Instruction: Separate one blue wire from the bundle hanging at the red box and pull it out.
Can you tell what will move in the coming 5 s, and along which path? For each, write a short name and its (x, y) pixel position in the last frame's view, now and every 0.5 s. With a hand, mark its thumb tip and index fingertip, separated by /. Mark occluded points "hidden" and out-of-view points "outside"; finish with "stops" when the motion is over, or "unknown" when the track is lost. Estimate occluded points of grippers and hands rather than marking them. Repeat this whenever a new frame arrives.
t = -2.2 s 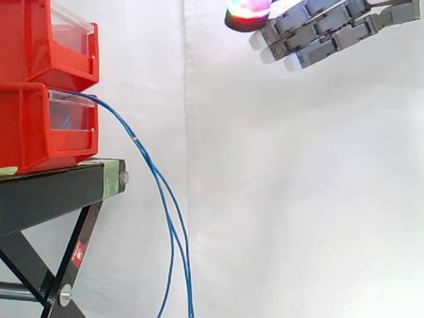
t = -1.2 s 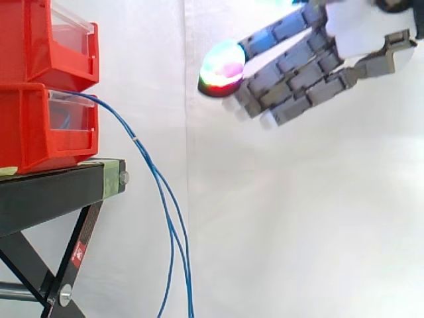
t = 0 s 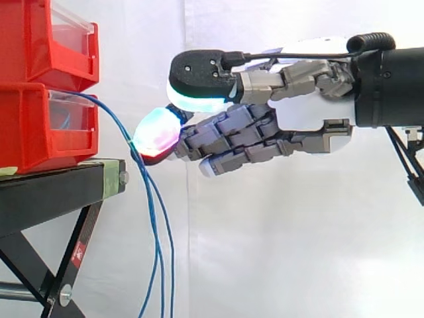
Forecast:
blue wire: (151, 197) (158, 196) (158, 196) (159, 195) (160, 196) (158, 196) (160, 195) (168, 193) (174, 191) (178, 189) (171, 191)
blue wire: (159, 195) (165, 194) (164, 194) (163, 194) (163, 194) (162, 195) (164, 194) (171, 192) (176, 190) (180, 189) (174, 190)
blue wire: (149, 197) (156, 197) (155, 197) (155, 197) (155, 197) (153, 197) (155, 197) (163, 195) (170, 193) (175, 191) (167, 194)
five-fingered robot hand: (175, 95)/(148, 142) (169, 104)/(146, 145) (144, 87)/(127, 124) (143, 114)/(129, 147) (144, 138)/(132, 167) (136, 136)/(126, 163) (129, 133)/(118, 158) (126, 132)/(119, 156) (130, 133)/(125, 158) (134, 133)/(131, 160) (142, 127)/(138, 151)

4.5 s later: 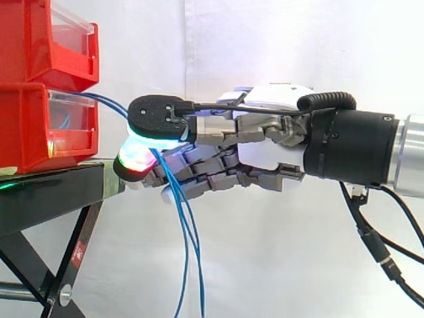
blue wire: (178, 189) (171, 191) (169, 191) (169, 191) (166, 193) (165, 193) (166, 193) (164, 193) (160, 194) (162, 193) (163, 191)
blue wire: (180, 189) (174, 190) (172, 191) (172, 191) (168, 192) (167, 192) (168, 192) (166, 193) (162, 193) (164, 193) (165, 191)
blue wire: (175, 191) (167, 194) (165, 194) (165, 194) (162, 195) (161, 196) (162, 195) (160, 196) (156, 196) (159, 195) (160, 194)
five-fingered robot hand: (134, 133)/(131, 160) (142, 127)/(138, 151) (142, 127)/(139, 150) (140, 130)/(138, 151) (135, 151)/(136, 168) (137, 151)/(136, 168) (136, 148)/(137, 165) (132, 144)/(132, 162) (127, 138)/(123, 158) (134, 140)/(129, 166) (136, 137)/(125, 167)

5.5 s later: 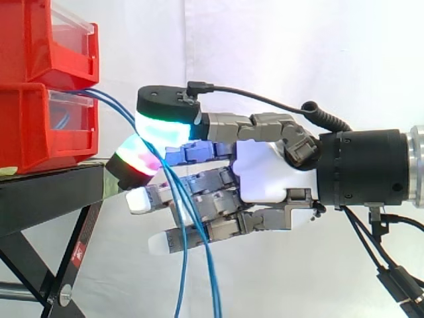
blue wire: (182, 187) (185, 184) (187, 182) (216, 172) (189, 185) (205, 184) (200, 183) (206, 189) (189, 194) (195, 190) (209, 184)
blue wire: (184, 187) (187, 186) (189, 185) (221, 175) (187, 184) (203, 184) (200, 188) (201, 189) (188, 194) (190, 193) (202, 189)
blue wire: (174, 190) (178, 189) (182, 187) (183, 188) (182, 188) (201, 182) (196, 186) (195, 190) (181, 195) (188, 194) (199, 189)
five-fingered robot hand: (143, 131)/(130, 162) (143, 130)/(130, 161) (144, 129)/(131, 160) (144, 129)/(131, 161) (144, 130)/(131, 161) (144, 130)/(131, 162) (148, 131)/(136, 163) (151, 144)/(141, 178) stops

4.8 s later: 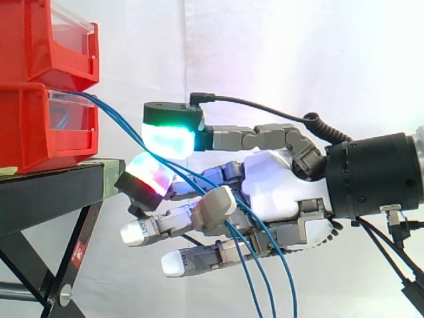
blue wire: (210, 182) (207, 186) (207, 185) (225, 152) (250, 140) (268, 129) (265, 127) (262, 128) stops
blue wire: (200, 189) (205, 189) (205, 188) (223, 152) (242, 138) (257, 125) (253, 122) (249, 123) stops
blue wire: (197, 189) (201, 189) (201, 189) (220, 154) (242, 140) (258, 129) (256, 128) (252, 129) (251, 130) stops
five-fingered robot hand: (149, 144)/(139, 179) (149, 144)/(139, 179) (149, 144)/(140, 180) (163, 109)/(156, 142) (180, 96)/(177, 127) (194, 85)/(192, 114) (191, 82)/(189, 112) (190, 83)/(186, 110) (190, 86)/(184, 109) (190, 88)/(183, 108) (190, 93)/(181, 107)

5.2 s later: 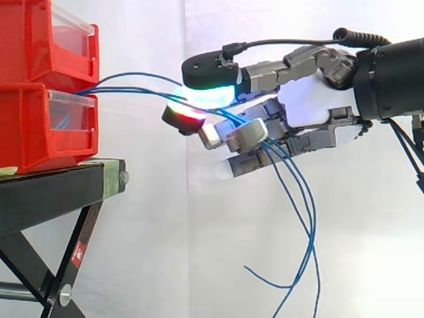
blue wire: (260, 130) (258, 130) (260, 126) (261, 123) (262, 123) (264, 125) (260, 130) (243, 134) (242, 139) (234, 154) (230, 170)
blue wire: (246, 125) (242, 126) (246, 124) (248, 122) (249, 120) (254, 116) (249, 119) (206, 153) (172, 185) (175, 187) (175, 187)
blue wire: (249, 132) (246, 131) (248, 128) (250, 126) (251, 124) (253, 121) (245, 125) (204, 153) (165, 188) (162, 192) (162, 192)
five-fingered robot hand: (190, 95)/(181, 107) (189, 90)/(181, 105) (188, 84)/(180, 105) (186, 79)/(179, 104) (184, 79)/(179, 103) (184, 80)/(180, 103) (184, 79)/(180, 102) (186, 80)/(181, 102) (193, 95)/(191, 117) (209, 141)/(212, 159) (230, 170)/(231, 188)

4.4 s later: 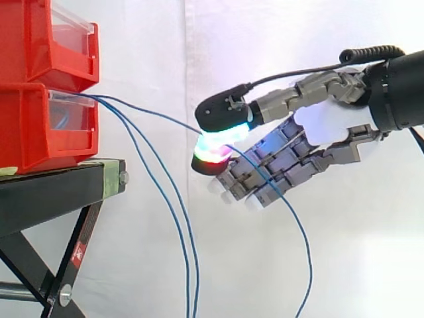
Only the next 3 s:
blue wire: (235, 150) (231, 167) (229, 174) (236, 152) stops
five-fingered robot hand: (205, 135)/(208, 153) (226, 164)/(228, 182) (242, 181)/(243, 199) (244, 155)/(242, 175) stops

